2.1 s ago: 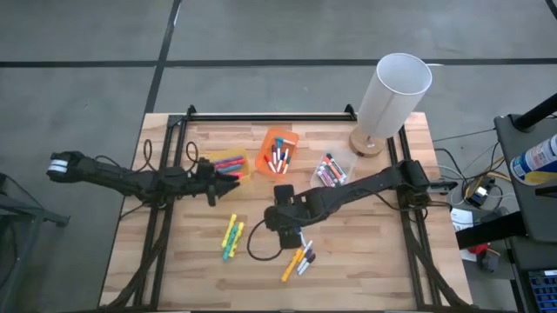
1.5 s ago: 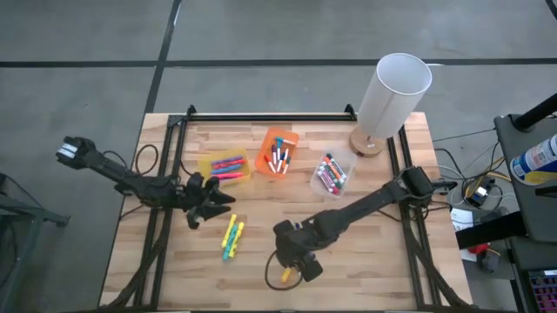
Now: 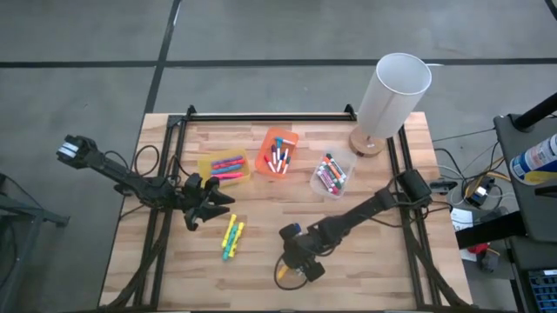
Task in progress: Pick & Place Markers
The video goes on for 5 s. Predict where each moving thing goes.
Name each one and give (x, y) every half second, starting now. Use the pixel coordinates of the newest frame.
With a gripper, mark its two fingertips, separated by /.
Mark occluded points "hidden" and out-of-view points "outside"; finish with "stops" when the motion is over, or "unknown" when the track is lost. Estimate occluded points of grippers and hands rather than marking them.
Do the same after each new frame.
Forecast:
orange highlighter: (288, 264) (285, 254) hidden (266, 237) stops
robot's left gripper: (233, 201)/(229, 209) (234, 201)/(230, 209) (234, 194)/(231, 201) (233, 191)/(230, 200) (230, 187)/(227, 196) (231, 187)/(229, 197) (233, 188)/(231, 198) stops
robot's right gripper: (293, 264)/(287, 253) (288, 256)/(286, 252) (283, 240)/(282, 237) (269, 236)/(268, 233) stops

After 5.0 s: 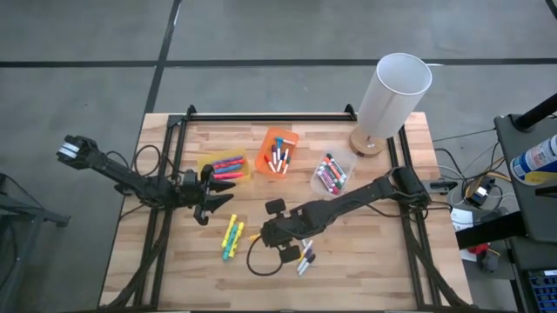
orange highlighter: (268, 234) (268, 234) (267, 231) (265, 227) (262, 223) (261, 220) (256, 205) (249, 199) (242, 195) (237, 191) (237, 186)
robot's right gripper: (270, 234)/(269, 231) (270, 234)/(269, 231) (271, 233)/(270, 230) (267, 226)/(266, 223) (265, 223)/(265, 220) (266, 223)/(265, 220) (260, 208)/(260, 205) (254, 201)/(254, 197) (248, 195)/(249, 191) (243, 195)/(243, 191) (244, 196)/(244, 187)

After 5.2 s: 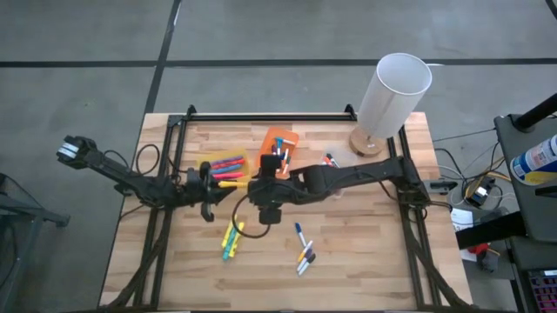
orange highlighter: (237, 184) (220, 164) (217, 166) (219, 164) stops
yellow highlighter: (229, 230) (229, 230) (229, 230) (229, 230) (229, 230) (229, 230) (229, 230) (229, 230) (229, 230) (226, 229) (226, 207)
robot's left gripper: (235, 183)/(236, 186) (220, 164)/(222, 165) (216, 165)/(218, 166) (216, 167)/(223, 171) (226, 168)/(232, 175) (230, 179)/(233, 187) (232, 196)/(233, 206) (228, 212)/(233, 217) (230, 217)/(236, 223) (228, 218)/(232, 222) (231, 213)/(233, 215)
robot's right gripper: (252, 194)/(253, 179) (261, 194)/(261, 177) (260, 194)/(261, 177) (259, 194)/(260, 177) (260, 203)/(260, 187) (261, 230)/(255, 216) (256, 238)/(249, 225) (274, 245)/(269, 232) stops

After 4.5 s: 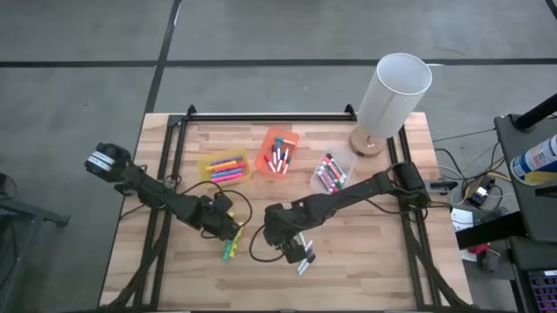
yellow highlighter: (226, 229) (226, 207) (226, 186) (225, 165) (223, 166) stops
teal highlighter: (230, 243) (230, 243) (230, 243) (230, 243) (230, 243) (230, 243) (230, 243) (230, 243) (230, 243) (226, 243) (221, 234)
robot's left gripper: (228, 218)/(232, 222) (231, 213)/(233, 215) (227, 187)/(229, 189) (224, 160)/(226, 163) (231, 160)/(232, 162) (230, 161)/(234, 166) (228, 179)/(234, 185) (231, 218)/(237, 225) (229, 230)/(235, 237) (229, 230)/(232, 234) (230, 224)/(231, 225)

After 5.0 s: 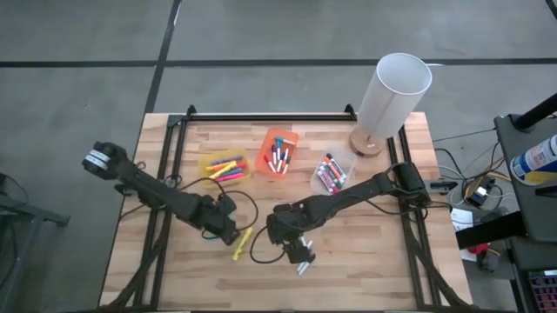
teal highlighter: (221, 234) hidden hidden (225, 175) (226, 178) hidden (231, 184) (231, 184) (231, 184) hidden hidden
yellow highlighter: (242, 243) (242, 243) (242, 243) (242, 243) (242, 243) (242, 243) (242, 243) (242, 243) (240, 233) (235, 206) (231, 180)
robot's left gripper: (230, 224)/(231, 225) (225, 181)/(226, 183) (223, 156)/(225, 158) (227, 165)/(228, 167) (223, 161)/(228, 168) (234, 193)/(240, 200) (241, 220)/(247, 227) (242, 235)/(248, 242) (240, 237)/(243, 241) (234, 227)/(235, 228) (226, 180)/(227, 182)

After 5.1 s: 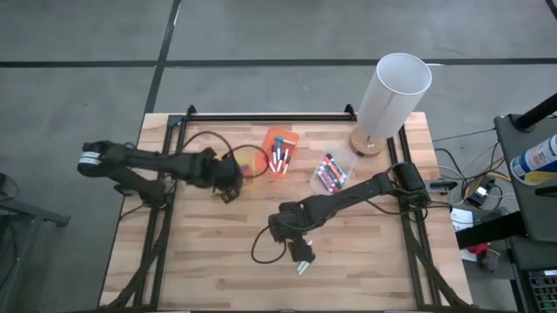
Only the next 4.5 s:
robot's left gripper: (226, 174)/(227, 176) (227, 168)/(230, 173) (236, 170)/(241, 177) (249, 206)/(250, 217) (236, 209)/(235, 219) stops
robot's right gripper: (289, 245)/(286, 233) (289, 246)/(285, 233) (290, 243)/(291, 231) (292, 234)/(296, 222) (294, 237)/(301, 226) (297, 238)/(304, 228) (302, 233)/(304, 231) (306, 219)/(306, 218) (309, 199)/(309, 197) (282, 170)/(283, 169)

